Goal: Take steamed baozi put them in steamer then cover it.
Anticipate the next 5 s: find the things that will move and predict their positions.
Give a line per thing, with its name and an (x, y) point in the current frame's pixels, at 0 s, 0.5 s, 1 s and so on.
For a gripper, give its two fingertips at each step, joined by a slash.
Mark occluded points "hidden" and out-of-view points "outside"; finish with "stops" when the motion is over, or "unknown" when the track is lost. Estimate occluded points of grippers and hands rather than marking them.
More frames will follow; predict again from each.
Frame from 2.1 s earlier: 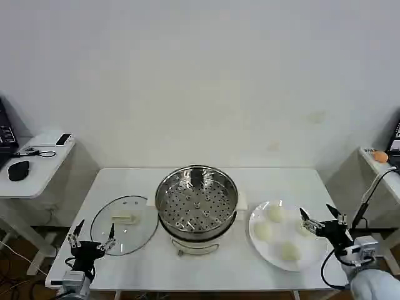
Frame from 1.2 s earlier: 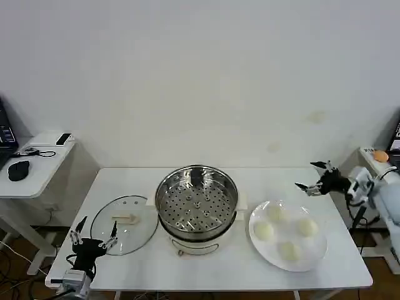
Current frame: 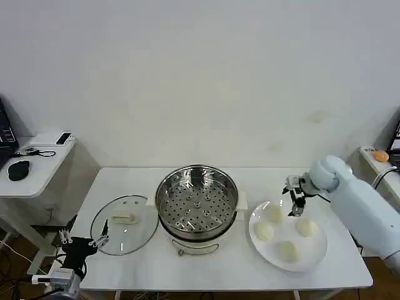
white baozi: (277, 214) (277, 214) (276, 212) (275, 211) (273, 199) (253, 173) (218, 157) (196, 168) (192, 178) (197, 184) (196, 186)
robot's left gripper: (81, 213)/(107, 217) (82, 216)/(108, 220) (86, 219)/(112, 223) (88, 219)/(113, 223) (89, 219)/(115, 223) (85, 218)/(111, 222) (83, 220)/(109, 224) (84, 225)/(109, 228) (81, 231)/(106, 235) stops
robot's right gripper: (283, 219)/(279, 201) (278, 224)/(274, 206) (274, 220)/(273, 211) (275, 216)/(274, 208) (270, 200)/(269, 192) (241, 173)/(239, 164) (208, 164)/(202, 155) (196, 178)/(187, 174) (199, 185)/(189, 182) (201, 191)/(189, 188) (204, 192)/(185, 187)

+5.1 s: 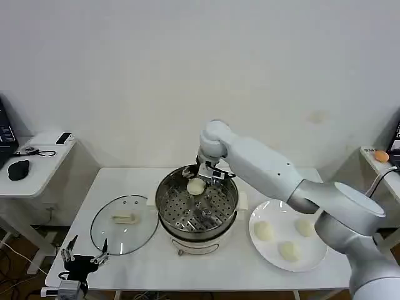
robot's left gripper: (82, 233)/(107, 236) (81, 233)/(106, 236) (85, 228)/(110, 232) (90, 228)/(115, 233) (91, 230)/(116, 235) (94, 234)/(118, 238) (97, 236)/(120, 241) stops
robot's right gripper: (204, 193)/(185, 187) (206, 185)/(186, 177) (226, 168)/(215, 148) (260, 187)/(256, 167) (268, 219)/(265, 200) (267, 233)/(263, 214) (268, 239)/(265, 221) (265, 243)/(261, 224) (265, 243)/(261, 225) (264, 240)/(262, 227) (267, 235)/(265, 222)

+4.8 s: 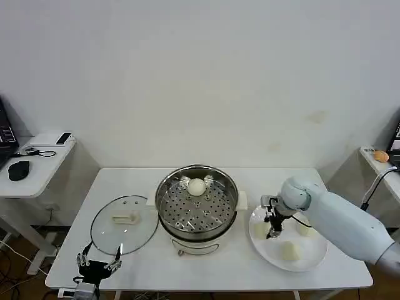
white baozi: (263, 230) (271, 215) (250, 204) (221, 194) (195, 189) (181, 198) (175, 203) stops
robot's left gripper: (97, 239)/(120, 244) (94, 236)/(118, 240) (91, 232)/(116, 237) (87, 232)/(112, 236) (85, 229)/(111, 232) (87, 228)/(113, 231) (87, 228)/(112, 231) (88, 228)/(114, 231) (91, 226)/(116, 230) (97, 227)/(122, 231) (99, 229)/(124, 233)
robot's right gripper: (264, 239)/(262, 226) (273, 222)/(272, 209) (261, 190)/(260, 176) (219, 189)/(217, 175) (190, 202)/(187, 189) (179, 211)/(177, 197) (176, 216)/(173, 197) (183, 207)/(180, 188) (225, 194)/(221, 174) (272, 216)/(267, 195) (290, 243)/(283, 222)

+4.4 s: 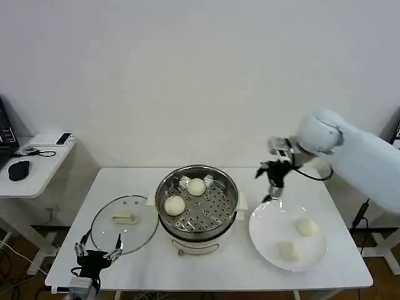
white baozi: (289, 251) (289, 251) (289, 251) (289, 251) (289, 251) (289, 251) (289, 251) (289, 250) (290, 244) (270, 207) (235, 178)
robot's left gripper: (96, 227)/(121, 231) (100, 229)/(125, 233) (98, 231)/(123, 235) (97, 231)/(122, 235) (98, 233)/(122, 237) (98, 234)/(122, 238) (95, 234)/(119, 238) (96, 234)/(120, 238) (96, 233)/(120, 237) (97, 231)/(121, 235) (86, 230)/(112, 232)
robot's right gripper: (265, 209)/(260, 188) (289, 239)/(282, 218) (293, 252)/(285, 231) (293, 258)/(286, 238) (292, 263)/(284, 243) (291, 264)/(283, 244) (290, 264)/(283, 244) (289, 262)/(283, 246) (290, 255)/(284, 240) (272, 214)/(266, 199) (229, 183)/(220, 167)

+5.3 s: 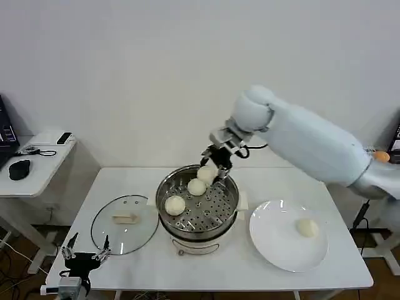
white baozi: (207, 175) (201, 196) (195, 216) (193, 221) stops
robot's left gripper: (82, 230)/(108, 232) (78, 229)/(105, 230) (80, 229)/(106, 230) (80, 229)/(106, 231) (79, 229)/(105, 230) (83, 226)/(109, 227) (91, 224)/(116, 226) (93, 226)/(119, 228) (93, 227)/(118, 230) stops
robot's right gripper: (208, 190)/(196, 176) (205, 213)/(188, 205) (203, 229)/(185, 224) (199, 230)/(182, 227) (201, 224)/(179, 220) (213, 201)/(193, 189) (267, 201)/(257, 181) (297, 225)/(289, 206) (306, 233)/(299, 214) (307, 237)/(301, 219) (309, 240)/(302, 222)

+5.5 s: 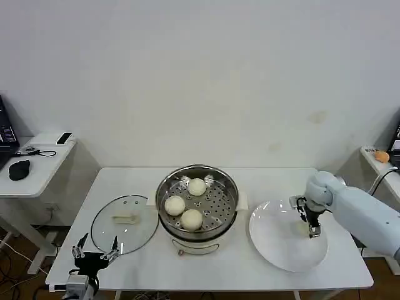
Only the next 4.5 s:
white baozi: (305, 227) (304, 225) (295, 207) (255, 173) (211, 169) (207, 186) (211, 197) (214, 200) stops
robot's left gripper: (92, 231)/(117, 233) (93, 231)/(118, 233) (93, 228)/(118, 230) (89, 225)/(114, 228) (85, 224)/(111, 226) (85, 222)/(111, 224) (85, 222)/(111, 224) (87, 222)/(113, 225) (87, 222)/(113, 225) (90, 221)/(116, 224)
robot's right gripper: (306, 237)/(301, 224) (305, 234)/(301, 221) (294, 216)/(291, 203) (250, 177)/(247, 164) (209, 181)/(205, 168) (207, 199)/(203, 187) (211, 209)/(207, 196) (215, 214)/(209, 196) (214, 206)/(208, 188) (206, 159)/(206, 138)

